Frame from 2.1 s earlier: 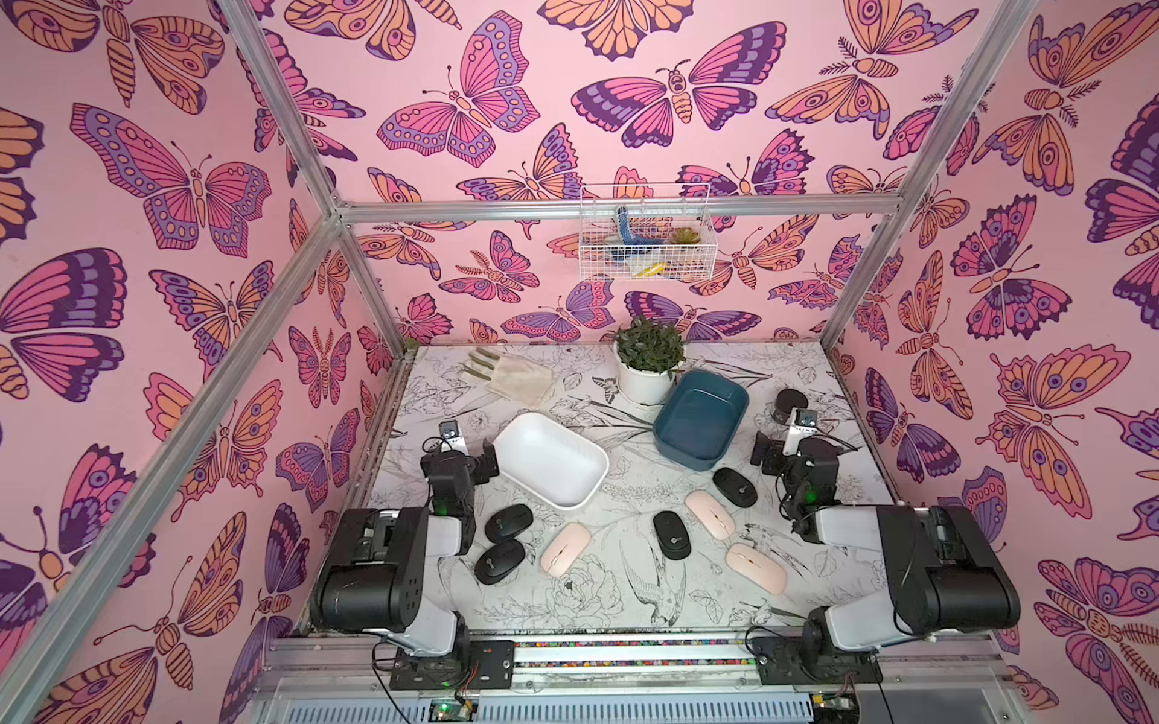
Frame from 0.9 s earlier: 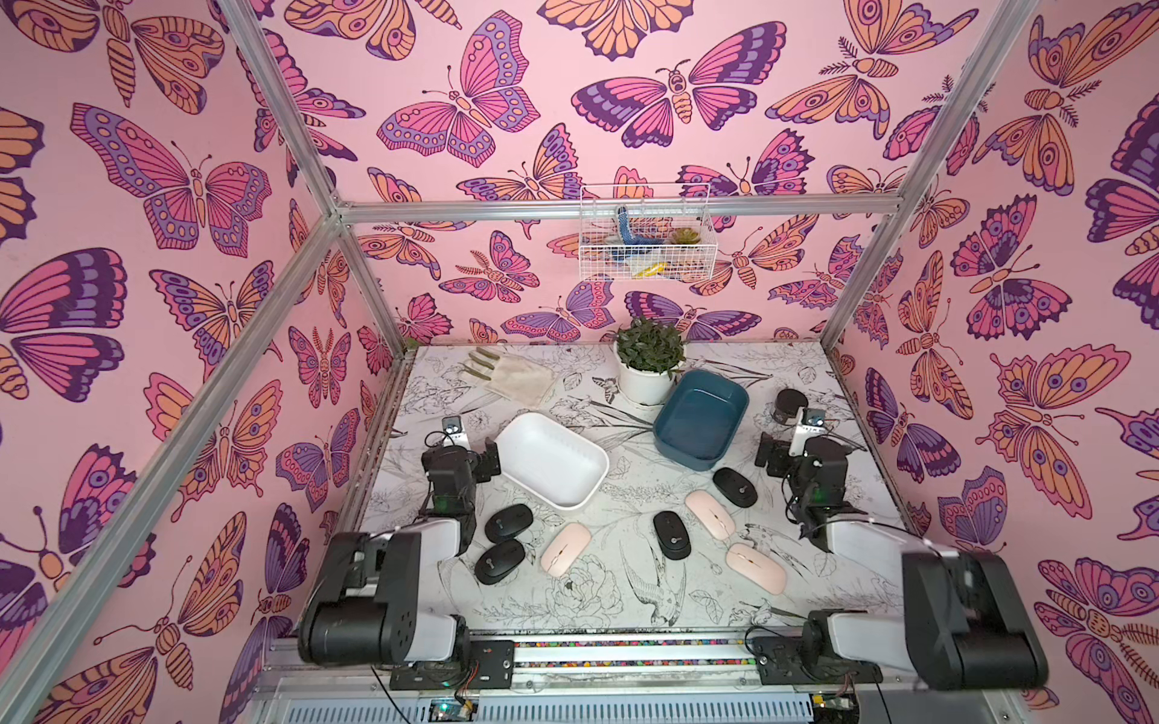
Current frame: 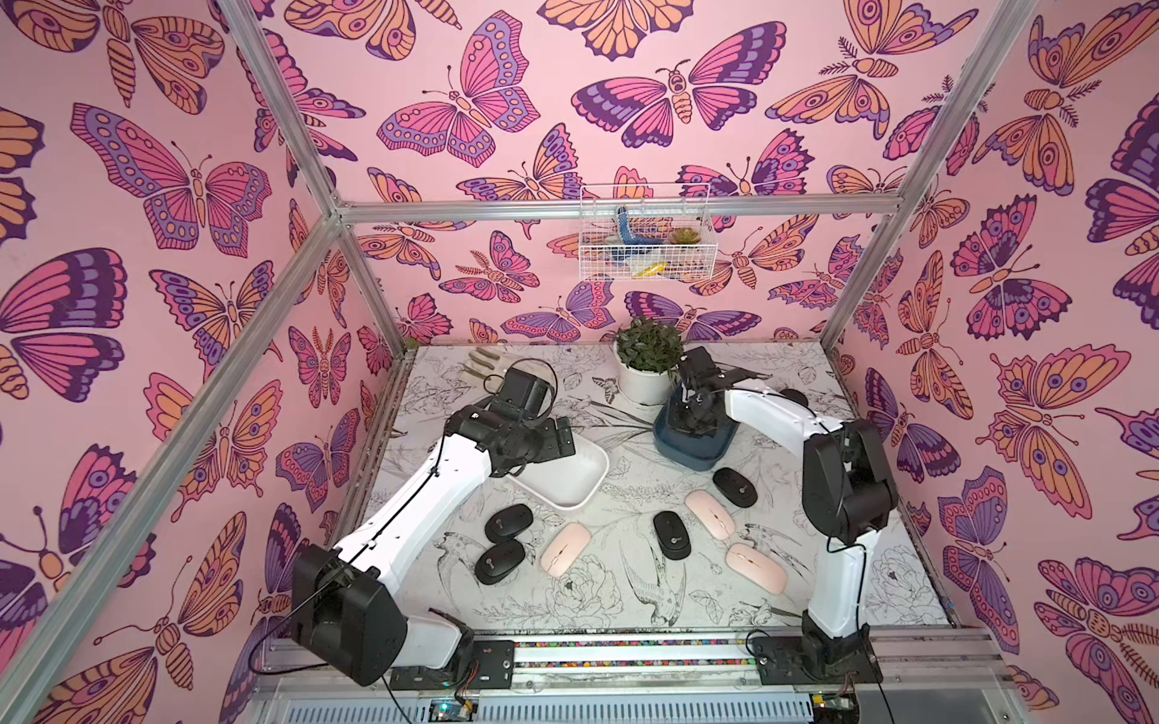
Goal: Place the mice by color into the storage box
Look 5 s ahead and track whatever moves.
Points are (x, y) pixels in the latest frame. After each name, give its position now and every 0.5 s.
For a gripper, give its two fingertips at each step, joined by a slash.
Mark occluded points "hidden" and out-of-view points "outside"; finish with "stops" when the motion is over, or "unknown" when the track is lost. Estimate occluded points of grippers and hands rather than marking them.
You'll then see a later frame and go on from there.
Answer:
dark blue storage box: (699, 420) (685, 435) (666, 454) (666, 454) (666, 454) (666, 454) (666, 454) (666, 455) (668, 459) (684, 463) (686, 463)
black mouse: (733, 487) (733, 487) (733, 487) (733, 487) (733, 487) (737, 484) (733, 480) (704, 462) (678, 467) (695, 482) (695, 483)
robot's left gripper: (525, 454)/(571, 443) (528, 453)/(574, 441) (529, 452)/(575, 441) (538, 458)/(583, 447) (537, 461)/(582, 450) (537, 462)/(582, 451) (537, 462)/(583, 452) (538, 461)/(583, 452) (532, 472)/(577, 463) stops
robot's right gripper: (671, 429)/(678, 430) (651, 470)/(657, 469) (667, 498)/(675, 496) (728, 503)/(766, 502) (729, 507)/(766, 501) (725, 493)/(751, 489) (723, 496)/(750, 496) (663, 460)/(690, 467) (656, 468)/(681, 479) (682, 492)/(709, 502) (655, 503)/(696, 502)

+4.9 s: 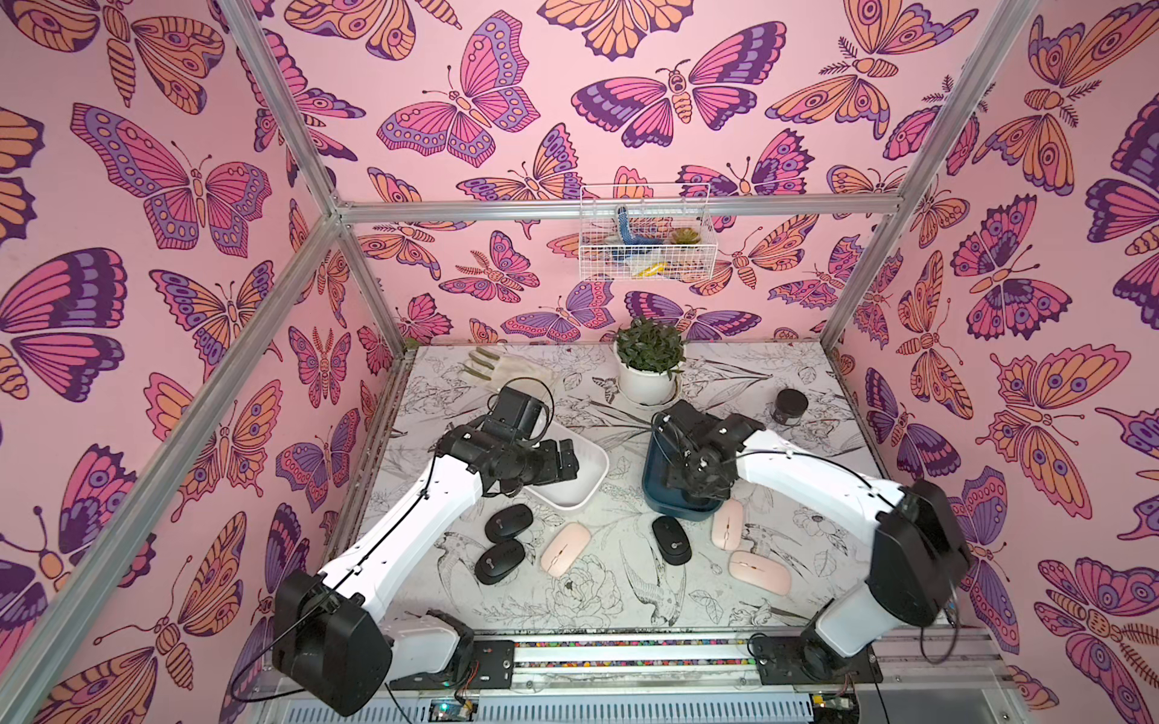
black mouse: (672, 539) (672, 539) (672, 539) (675, 503) (679, 464) (669, 476) stops
robot's left gripper: (533, 476)/(578, 466) (534, 486)/(579, 478) (532, 494)/(578, 483) (526, 497)/(573, 487) (515, 501)/(563, 489) (504, 508)/(552, 495) (480, 538)/(531, 528) (476, 536)/(526, 534) (472, 530)/(520, 529) (457, 525)/(504, 515) (471, 530)/(519, 523)
robot's right gripper: (666, 483)/(705, 489) (667, 567)/(706, 556) (657, 554)/(691, 544) (656, 554)/(683, 545) (659, 467)/(687, 473) (655, 471)/(683, 479) (647, 466)/(681, 476) (648, 452)/(682, 463) (649, 452)/(683, 462) (648, 443)/(681, 453) (650, 440)/(684, 449)

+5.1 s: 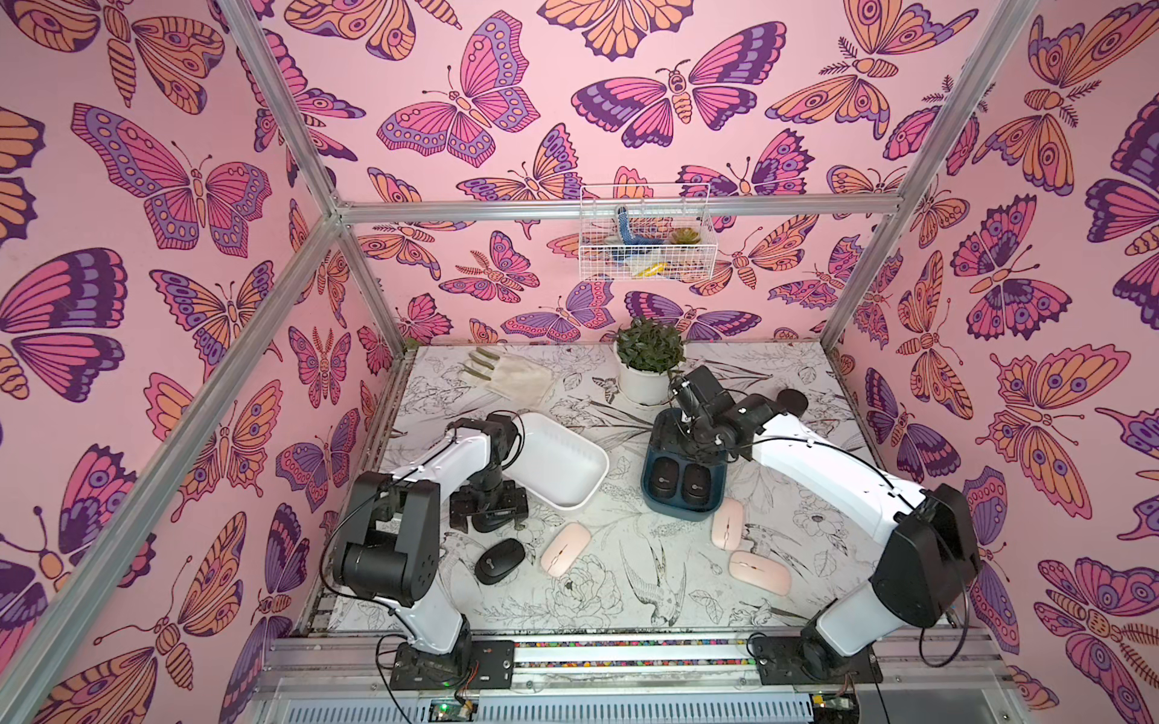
dark blue storage box: (686, 463) (686, 463) (686, 463) (686, 463) (686, 463) (686, 463) (686, 463) (657, 463) (645, 460) stops
black mouse: (695, 483) (695, 483) (695, 483) (695, 483) (695, 483) (695, 483) (695, 483) (665, 485) (656, 481) stops
black mouse: (665, 478) (665, 478) (665, 478) (665, 478) (665, 478) (665, 478) (665, 478) (636, 474) (625, 472) stops
black mouse: (496, 514) (488, 509) (477, 501) (497, 487) (553, 456) (608, 425) (645, 420) (645, 429) stops
robot's left gripper: (469, 531)/(517, 525) (458, 529)/(505, 524) (455, 510)/(494, 499) (467, 505)/(493, 495) (468, 484)/(496, 472) (597, 428)/(626, 424) (635, 423)/(664, 419) (637, 433)/(665, 430) (626, 437)/(653, 437) (626, 431)/(651, 434) (618, 433)/(651, 438)
robot's right gripper: (651, 441)/(685, 451) (653, 442)/(687, 451) (654, 442)/(687, 451) (653, 445)/(687, 453) (664, 439)/(699, 449) (740, 449)/(762, 462) (734, 453)/(746, 459) (702, 464)/(715, 470) (687, 472)/(702, 478) stops

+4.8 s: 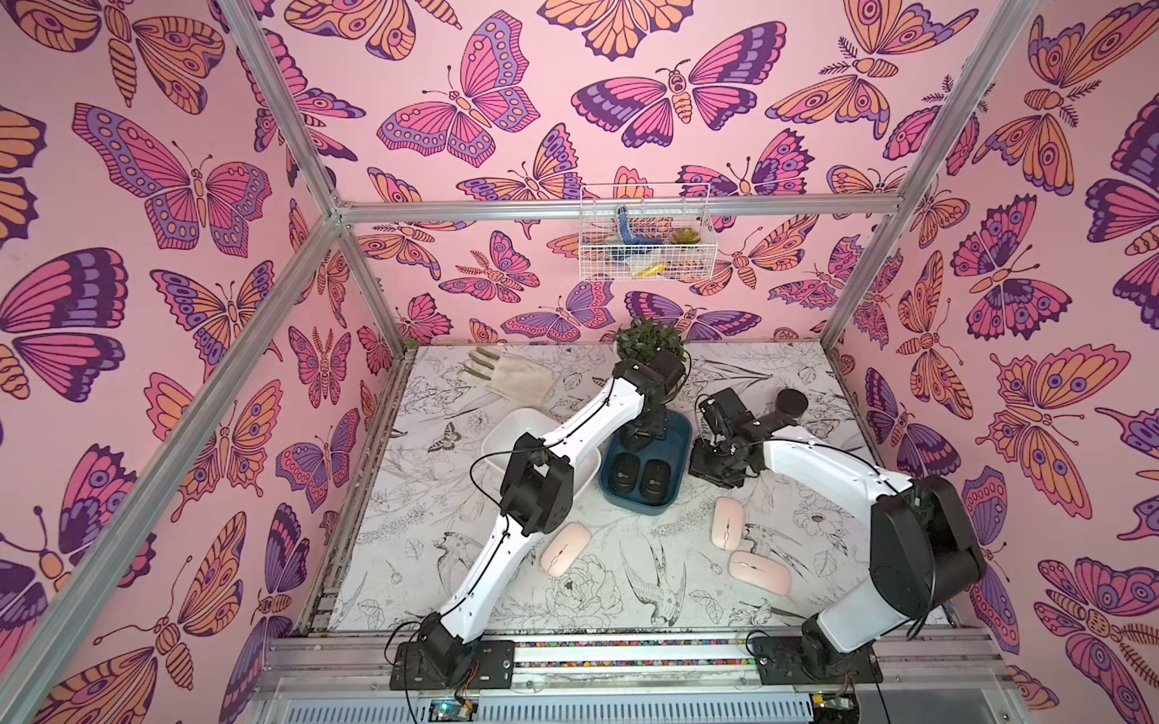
robot's left gripper: (623, 429)/(656, 434) (569, 455)/(612, 455) (503, 567)/(549, 558) (478, 580)/(526, 568) (467, 570)/(513, 556) (475, 574)/(519, 556) (497, 580)/(525, 565) (499, 581)/(526, 564) (499, 560)/(528, 544) (495, 551)/(525, 534) (495, 550)/(526, 533)
robot's right gripper: (689, 471)/(706, 478) (685, 468)/(704, 475) (664, 469)/(686, 475) (660, 469)/(682, 475) (658, 471)/(681, 477) (654, 459)/(678, 464) (645, 447)/(669, 451) (654, 441)/(672, 446) (660, 431)/(673, 436) (654, 427)/(667, 432) (633, 434)/(646, 436)

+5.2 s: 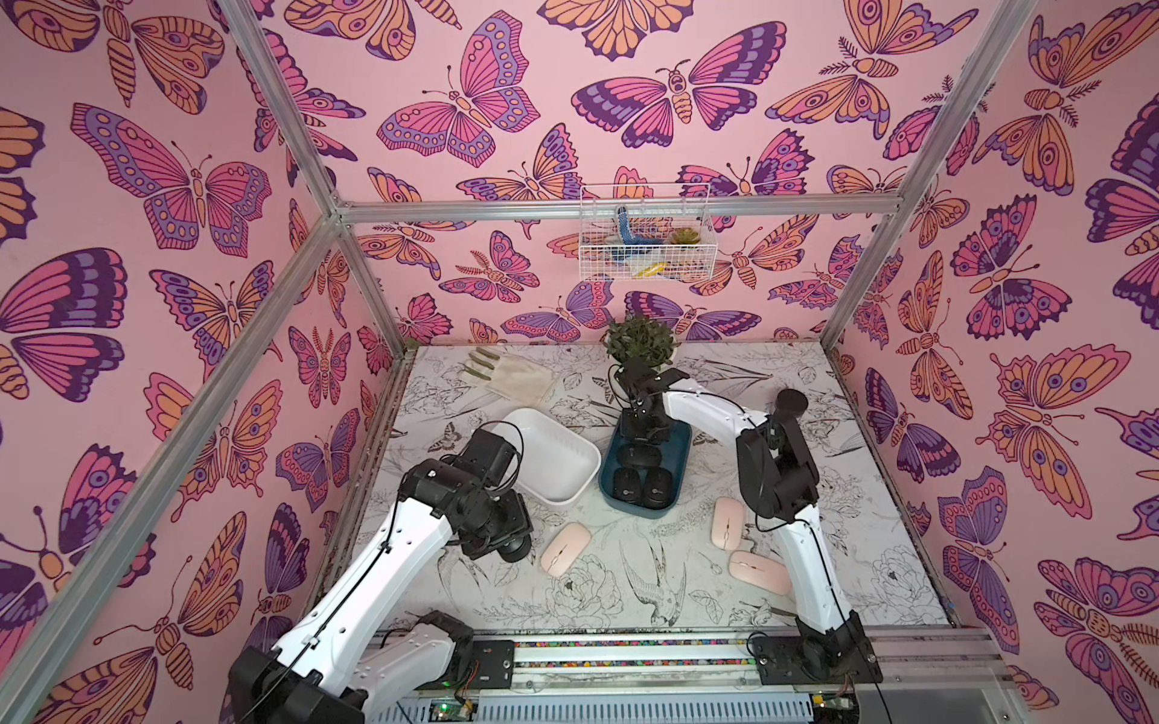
black mouse: (511, 539) (513, 535) (514, 532) (519, 527) (541, 502) (554, 486) (591, 466) (639, 429) (659, 438) stops
robot's left gripper: (498, 545)/(528, 529) (502, 538)/(532, 523) (501, 536)/(531, 522) (506, 530)/(537, 517) (528, 504)/(560, 493) (541, 491)/(573, 482) (574, 480)/(606, 474) (630, 438)/(660, 439) (652, 441)/(678, 445) (650, 443)/(684, 446) (595, 438)/(633, 436)
robot's right gripper: (630, 439)/(644, 441) (644, 446)/(652, 447) (645, 470)/(647, 471) (648, 448)/(651, 449) (654, 463)/(656, 464) (653, 462)/(655, 462) (644, 444)/(655, 447) (674, 432)/(695, 440) (713, 451)/(737, 463) (716, 463)/(740, 475) (716, 511)/(742, 523)

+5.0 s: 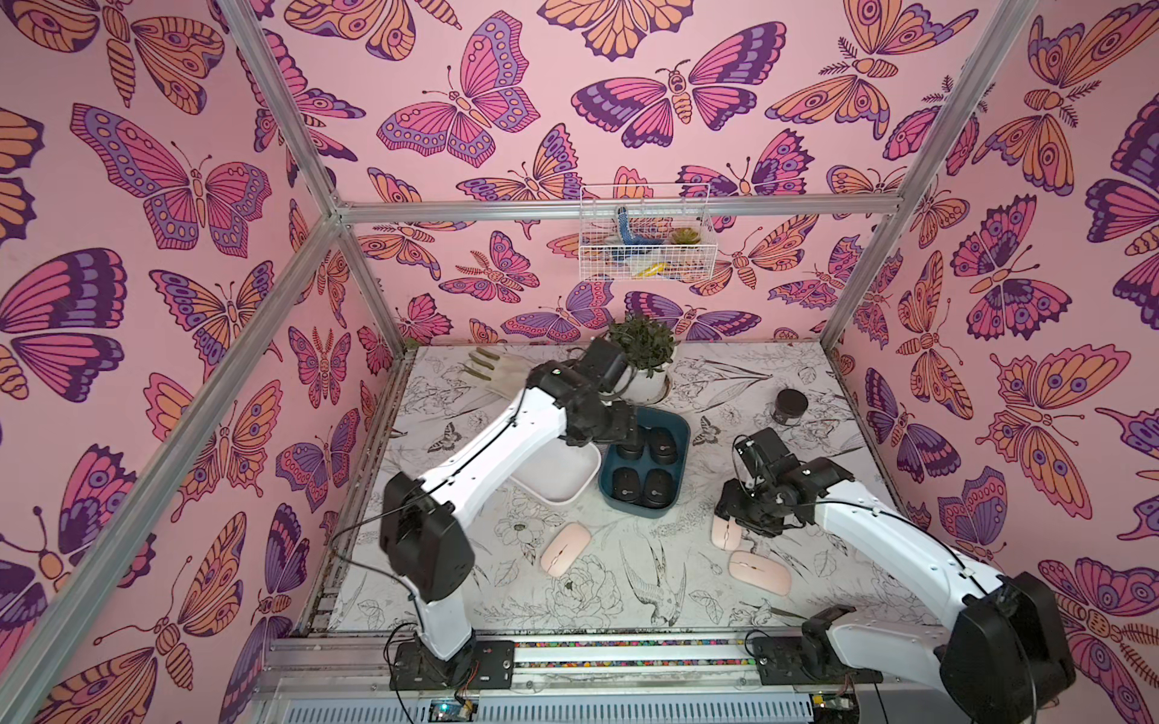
pink mouse: (761, 572) (761, 572) hidden hidden (770, 568) (779, 561) (780, 561) (775, 557) (773, 555) (736, 528) (618, 452)
robot's left gripper: (595, 438)/(633, 436) (543, 488)/(563, 486) (512, 510)/(534, 508) (515, 491)/(546, 486) (513, 494)/(544, 488) (519, 496)/(550, 491) (530, 501)/(562, 497) (530, 502)/(562, 498) (529, 505)/(561, 501) (520, 485)/(560, 477) (454, 475)/(497, 446)
robot's right gripper: (716, 511)/(742, 522) (715, 521)/(741, 532) (734, 539)/(759, 549) (747, 598)/(759, 601) (738, 575)/(749, 577) (737, 545)/(762, 553) (770, 543)/(813, 574) (751, 540)/(791, 569) (756, 552)/(788, 574) (757, 542)/(784, 559) (606, 452)/(633, 451)

